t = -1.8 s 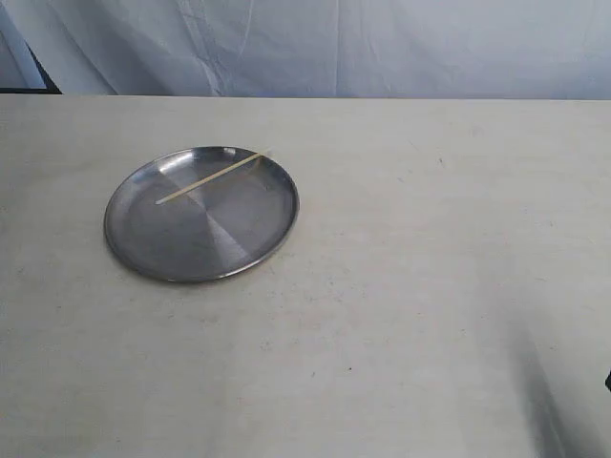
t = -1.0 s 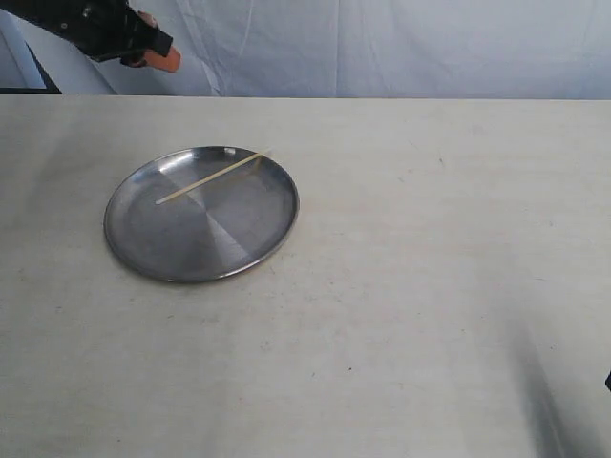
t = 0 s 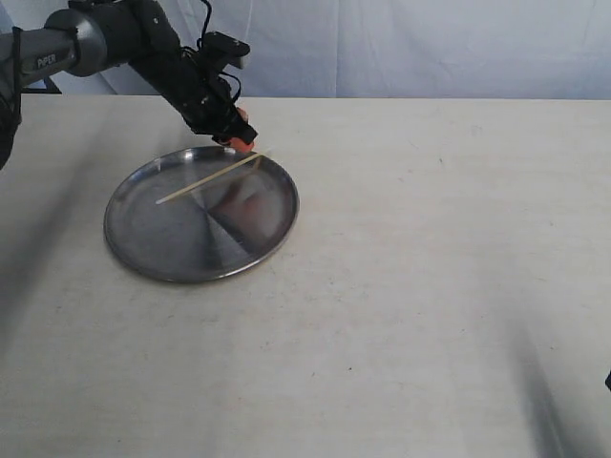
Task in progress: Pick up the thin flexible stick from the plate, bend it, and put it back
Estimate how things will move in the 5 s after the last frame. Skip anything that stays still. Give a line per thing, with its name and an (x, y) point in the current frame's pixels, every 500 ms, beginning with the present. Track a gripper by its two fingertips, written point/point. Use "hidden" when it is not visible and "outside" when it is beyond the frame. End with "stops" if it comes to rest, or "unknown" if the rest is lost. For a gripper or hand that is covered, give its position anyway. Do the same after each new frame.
thin flexible stick: (212, 177) (212, 177) (212, 177) (216, 182) (220, 166) (222, 117) (256, 115) (267, 148) (287, 158) (305, 155) (305, 180)
robot's left gripper: (233, 137)/(252, 149) (233, 147)/(252, 159) (239, 159)/(259, 170) (244, 161)/(257, 168) (255, 142)/(257, 143) (259, 95)/(262, 96) (292, 75)/(294, 73) (290, 129)/(291, 127) (346, 108)/(347, 106) (350, 115)/(351, 114) (346, 136)/(347, 136)
robot's right gripper: outside outside outside outside outside outside outside (600, 288)/(600, 288) (456, 213)/(466, 234) (411, 136)/(428, 155) (422, 62)/(440, 91)

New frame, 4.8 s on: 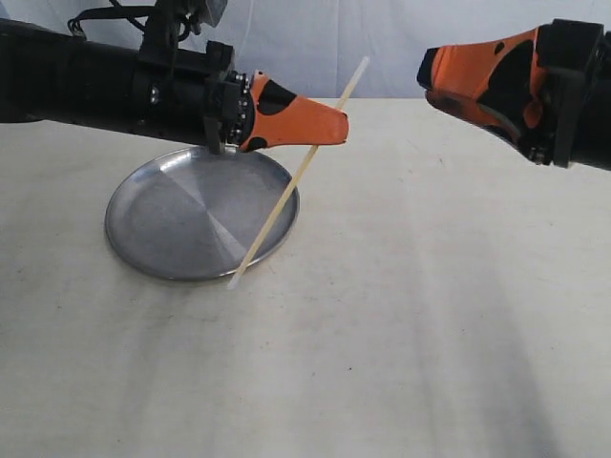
thin flexible stick: (300, 173) (313, 190) (324, 204) (325, 204) (343, 204) (359, 183) (358, 186) (355, 192) (352, 201) stops
robot's left gripper: (347, 130)/(348, 130) (375, 159)/(377, 160) (378, 161)/(379, 162) (379, 160)/(380, 161) (395, 164)/(396, 165) (410, 145)/(412, 146) (409, 148)/(411, 149) (408, 153)/(410, 154) (407, 156)/(409, 157) (404, 163)/(406, 165) (411, 166)/(412, 168)
robot's right gripper: (426, 65)/(444, 92) (410, 75)/(426, 104) (403, 78)/(418, 104) (399, 82)/(414, 103) (397, 83)/(411, 103) (403, 95)/(405, 97) (403, 98)/(404, 99) (403, 100)/(404, 102) (401, 101)/(405, 105) (397, 89)/(410, 103) (395, 90)/(407, 104)

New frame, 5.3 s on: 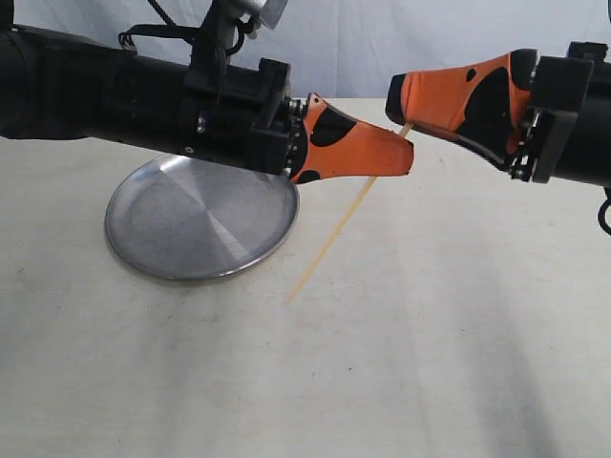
thin flexible stick: (359, 198) (362, 195) (359, 201) (359, 195) (358, 188) (359, 189) (359, 190) (356, 187) (353, 184) (340, 190) (331, 199)
robot's left gripper: (413, 159)/(415, 160) (415, 156)/(416, 157) (406, 180)/(409, 184) (361, 258)/(365, 280) (329, 288)/(330, 290) (346, 274)/(346, 276) (346, 294)/(345, 296) (380, 253)/(379, 256) (389, 192)/(389, 194) (388, 150)/(388, 152) (385, 150)/(386, 153)
robot's right gripper: (395, 90)/(406, 104) (403, 95)/(405, 97) (402, 101)/(404, 102) (403, 96)/(405, 98) (408, 95)/(410, 96) (420, 82)/(422, 84) (386, 121)/(389, 122) (367, 157)/(370, 158) (348, 178)/(351, 179) (336, 192)/(339, 192) (308, 213)/(310, 213)

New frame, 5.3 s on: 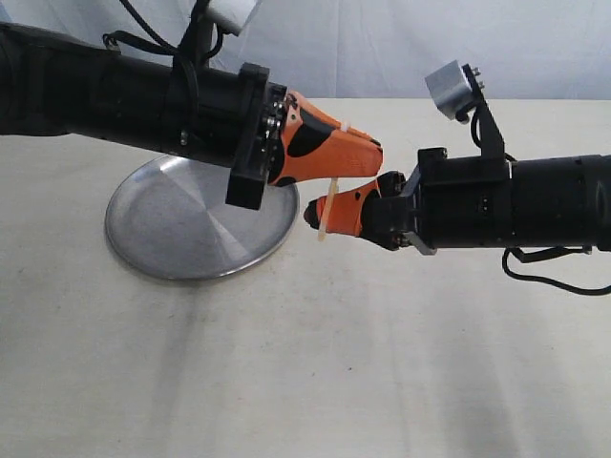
thin flexible stick: (329, 203) (327, 207) (323, 206) (322, 204) (322, 206) (321, 207) (318, 211) (318, 204) (284, 173) (193, 134) (179, 137)
robot's left gripper: (381, 155)/(381, 157) (374, 161)/(375, 163) (370, 162)/(371, 164) (366, 166)/(367, 167) (365, 170)/(366, 170) (363, 171)/(364, 170) (355, 195)/(356, 194) (358, 195)/(359, 194) (313, 172)/(315, 171) (223, 155)/(224, 155) (213, 164)/(215, 164)
robot's right gripper: (308, 221)/(310, 220) (308, 226)/(310, 225) (305, 227)/(307, 225) (305, 224)/(307, 223) (307, 228)/(309, 226) (307, 232)/(309, 229) (303, 241)/(304, 238) (302, 243)/(304, 240) (291, 283)/(306, 252) (309, 270)/(334, 250) (308, 269)/(337, 249)

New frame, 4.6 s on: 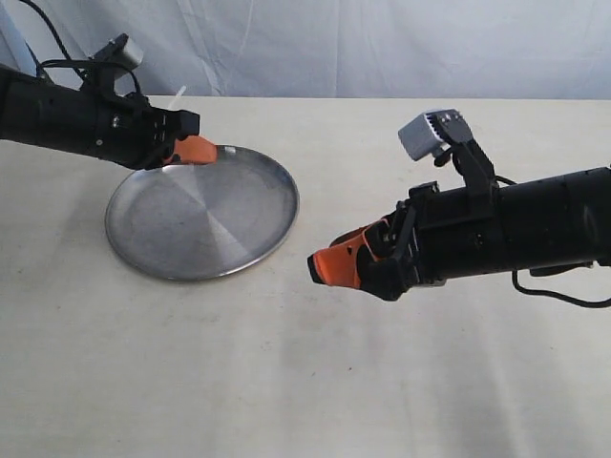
thin flexible stick: (180, 129) (179, 139) (202, 198) (211, 207) (219, 216) stops
robot's left gripper: (217, 157)/(218, 157) (213, 170)/(214, 170) (206, 212)/(225, 207) (198, 238)/(228, 230) (133, 116)/(134, 116) (50, 13)/(51, 13) outside stops
robot's right gripper: (309, 270)/(335, 250) (308, 269)/(337, 249) (308, 269)/(337, 249) (307, 272)/(334, 251) (338, 246)/(339, 246) (422, 159)/(422, 159) (454, 119)/(454, 118) outside outside outside outside

